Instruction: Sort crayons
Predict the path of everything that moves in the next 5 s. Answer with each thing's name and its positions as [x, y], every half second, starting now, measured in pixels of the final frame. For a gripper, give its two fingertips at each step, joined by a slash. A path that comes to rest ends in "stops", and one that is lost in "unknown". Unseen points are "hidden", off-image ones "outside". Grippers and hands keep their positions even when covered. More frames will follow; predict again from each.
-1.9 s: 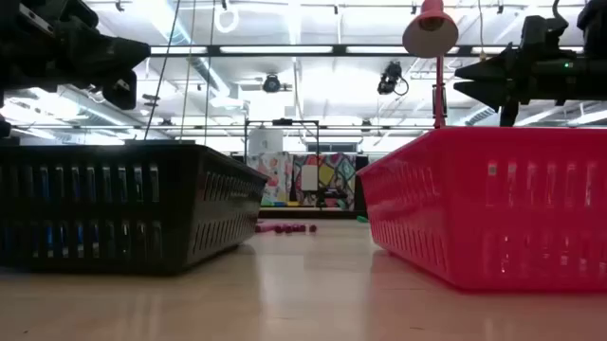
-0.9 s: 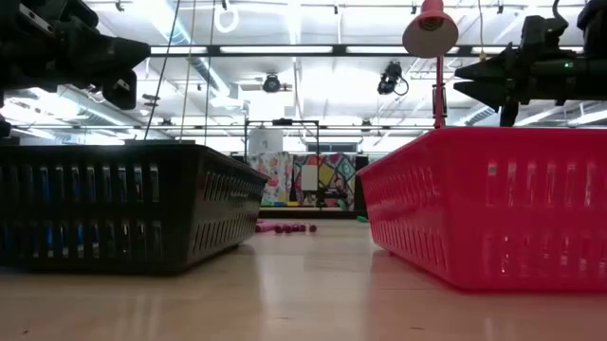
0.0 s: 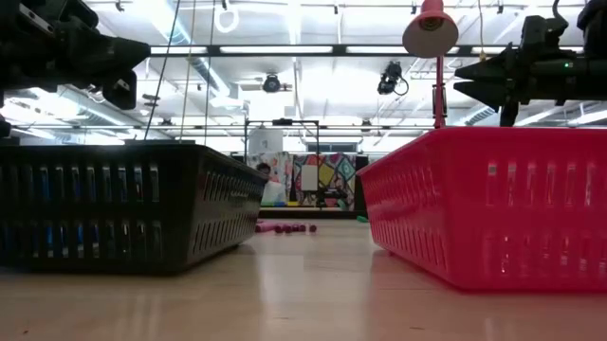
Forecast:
robot's left gripper: [147, 50]/[145, 49] [147, 41]/[145, 39] [146, 7]/[145, 5] [150, 8]/[148, 6] [168, 2]/[168, 1] [212, 60]/[214, 56] [196, 129]/[199, 125] [184, 176]/[189, 176] [169, 206]/[174, 208] [172, 205]/[178, 207] [180, 200]/[186, 202]
robot's right gripper: [454, 74]/[453, 86] [454, 74]/[453, 86] [454, 74]/[453, 86] [458, 57]/[456, 70] [437, 58]/[438, 70] [366, 94]/[370, 103] [329, 105]/[336, 113] [330, 131]/[337, 135] [337, 133]/[343, 138] [337, 143]/[342, 146] [339, 147]/[343, 149]

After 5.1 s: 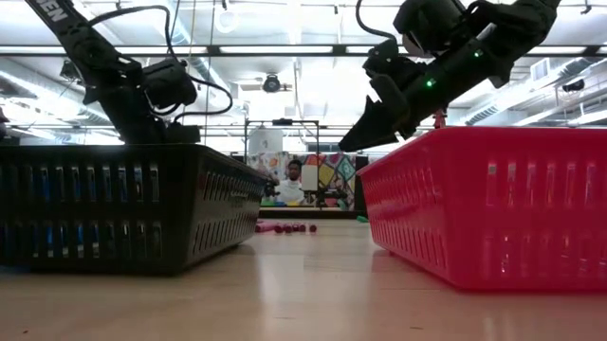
brown crayon: hidden hidden hidden hidden hidden hidden hidden [212, 133] [212, 93] [197, 77] hidden
robot's left gripper: [182, 202]/[188, 204] [178, 210]/[184, 213] [179, 211]/[185, 212] [182, 211]/[189, 211] [178, 223]/[183, 224] [174, 227]/[175, 227] [190, 197]/[191, 197] [222, 134]/[223, 131] [221, 84]/[217, 81] [197, 92]/[187, 94] [177, 160]/[152, 172]
robot's right gripper: [339, 147]/[344, 149] [351, 150]/[354, 152] [351, 151]/[354, 153] [351, 151]/[354, 153] [350, 149]/[353, 152] [351, 147]/[353, 150] [355, 152]/[354, 154] [359, 160]/[358, 160] [362, 166]/[363, 165] [375, 179]/[375, 177] [376, 177]/[376, 175]

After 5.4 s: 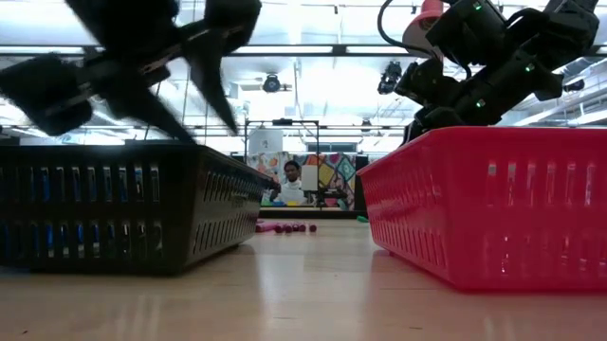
robot's left gripper: [237, 129]/[207, 149] [231, 137]/[226, 142] [201, 186]/[210, 187] [206, 212]/[221, 215] [203, 222]/[211, 224] [204, 223]/[205, 224] [217, 191]/[219, 191] [207, 152]/[209, 150] [164, 119]/[168, 114] [157, 155]/[163, 148] [157, 139]/[175, 116]
robot's right gripper: [377, 178]/[376, 176] [364, 158]/[366, 162] [366, 153]/[367, 156] [365, 147]/[366, 150] [365, 144]/[366, 148] [367, 143]/[367, 147] [368, 145]/[368, 148] [369, 147]/[369, 150] [362, 133]/[362, 137] [359, 117]/[358, 123] [359, 117]/[359, 123]

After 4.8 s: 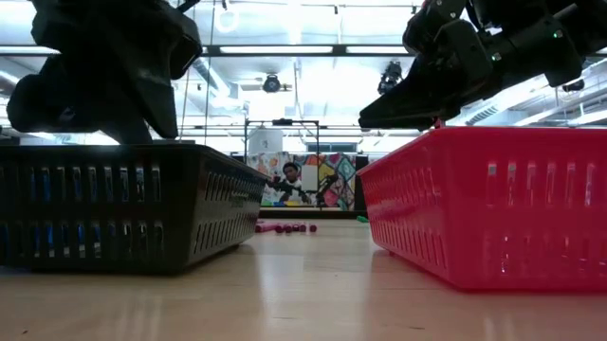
robot's left gripper: [147, 157]/[166, 136] [175, 145]/[188, 133] [184, 178]/[194, 178] [208, 193]/[217, 193] [222, 209]/[230, 211] [218, 221]/[225, 223] [211, 226]/[212, 226] [197, 188]/[198, 188] [137, 130]/[139, 128] [1, 105]/[5, 102] outside
robot's right gripper: [360, 117]/[359, 123] [359, 117]/[358, 122] [361, 119]/[359, 125] [362, 123]/[360, 127] [363, 127]/[362, 130] [364, 130]/[363, 133] [364, 131]/[363, 134] [365, 131]/[363, 134] [365, 131]/[364, 135] [365, 127]/[363, 131] [365, 126]/[363, 131]

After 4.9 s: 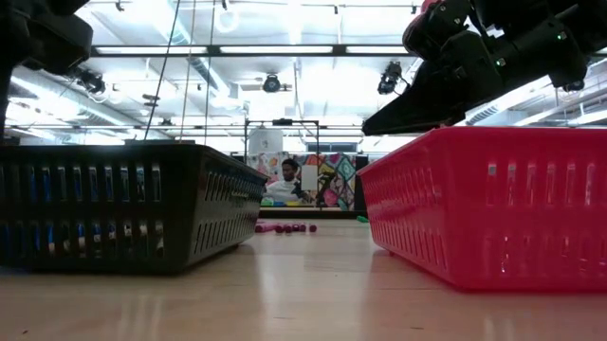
robot's left gripper: outside outside [48, 130]/[64, 114] [154, 158]/[166, 155] [189, 187]/[197, 189] [194, 198]/[201, 201] [195, 218]/[202, 222] [193, 226]/[195, 227] [193, 224]/[194, 225] [176, 185]/[177, 185] [88, 137]/[91, 135]

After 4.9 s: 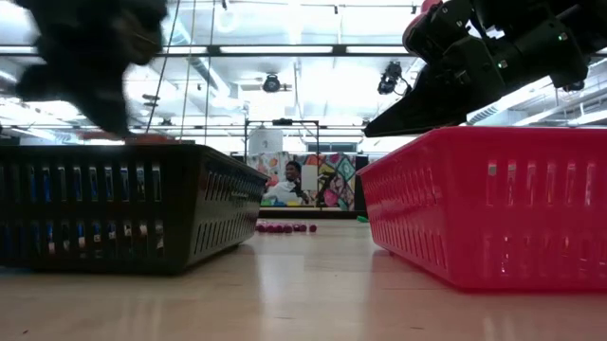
orange-brown crayon: [127, 136] [36, 133] hidden hidden hidden hidden hidden hidden hidden hidden hidden
robot's left gripper: [118, 139]/[120, 137] [5, 139]/[9, 136] outside/[2, 151] [84, 109]/[96, 96] [175, 139]/[184, 137] [190, 188]/[198, 189] [196, 218]/[205, 223] [193, 227]/[199, 230] [194, 231]/[195, 231] [200, 204]/[202, 204] [182, 157]/[184, 155]

